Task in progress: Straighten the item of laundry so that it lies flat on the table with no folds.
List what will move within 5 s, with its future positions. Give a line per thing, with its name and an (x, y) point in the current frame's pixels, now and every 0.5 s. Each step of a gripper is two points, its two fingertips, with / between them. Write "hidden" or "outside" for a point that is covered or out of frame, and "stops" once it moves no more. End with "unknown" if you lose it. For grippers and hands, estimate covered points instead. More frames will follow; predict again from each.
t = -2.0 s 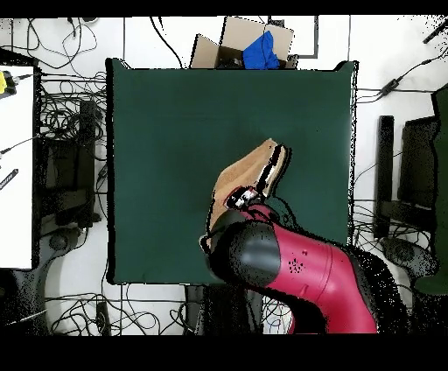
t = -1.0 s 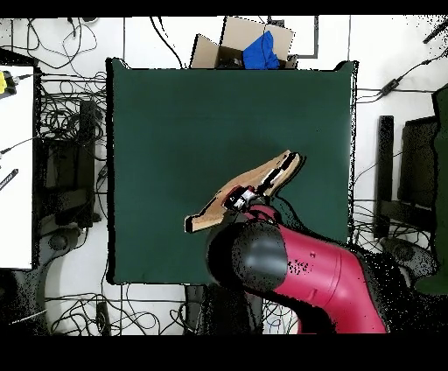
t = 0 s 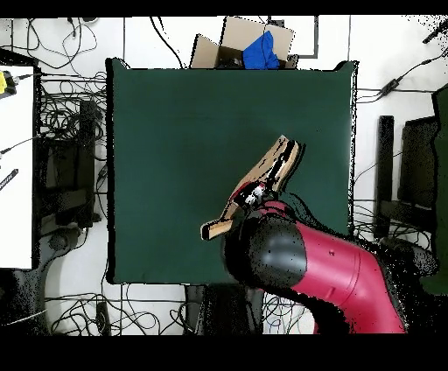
tan towel: (253, 189) (256, 190) (258, 191) (255, 192) (249, 189) (245, 188) (236, 184) (227, 177) (224, 174) (221, 174) (211, 174)
gripper: (270, 193)/(270, 193) (271, 194)/(271, 194) (274, 195)/(274, 195) (271, 195)/(271, 195) (261, 195)/(261, 195) (260, 195)/(260, 195) (248, 196)/(248, 196) (229, 192)/(229, 192) (222, 188)/(222, 188) (209, 187)/(209, 187) (186, 179)/(186, 179)

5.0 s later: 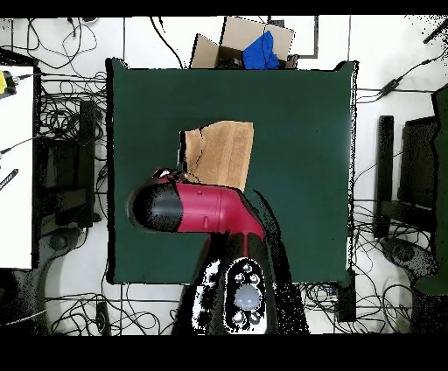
gripper: (186, 179)/(186, 179) (176, 167)/(176, 167) (184, 159)/(184, 159) (175, 151)/(186, 157) (171, 146)/(183, 154) (170, 142)/(182, 150) (170, 142)/(182, 150) (177, 137)/(189, 145) (187, 138)/(199, 146) (193, 141)/(205, 149) (194, 141)/(205, 149)

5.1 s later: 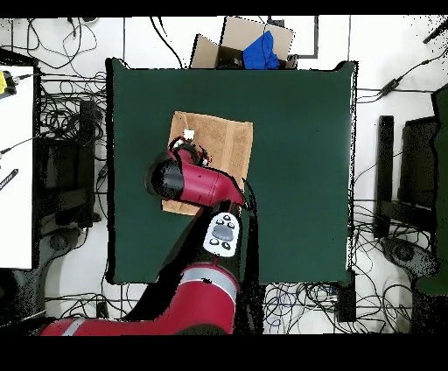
gripper: (193, 140)/(205, 148) (195, 142)/(206, 150) (185, 150)/(196, 158) (174, 162)/(185, 168) (169, 168)/(181, 174) (161, 170)/(172, 176) (170, 165)/(182, 171) (185, 161)/(198, 168) (190, 161)/(202, 168) (195, 160)/(206, 167) (196, 162)/(208, 169)

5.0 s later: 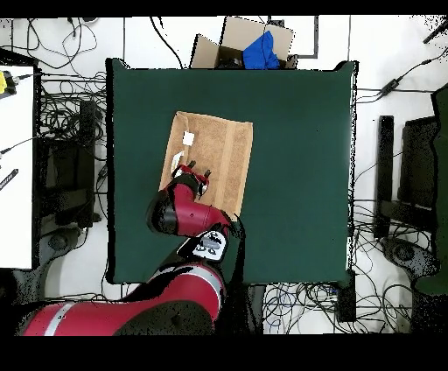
gripper: (196, 162)/(208, 169) (203, 162)/(206, 164) (206, 162)/(206, 162) (205, 161)/(205, 161) (198, 160)/(198, 160) (192, 157)/(192, 157) (188, 156)/(188, 156) (187, 156)/(187, 156) (187, 154)/(187, 154) stops

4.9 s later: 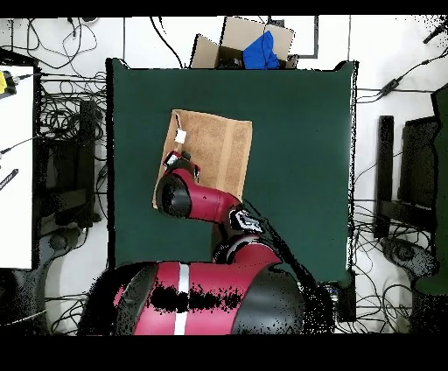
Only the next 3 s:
tan towel: (204, 165) (200, 163) (198, 162) (192, 161) stops
gripper: (185, 153)/(185, 153) (181, 151)/(181, 151) (174, 150)/(174, 150) (163, 150)/(163, 150) (156, 149)/(156, 149) (154, 156)/(154, 156) (148, 168)/(158, 172)

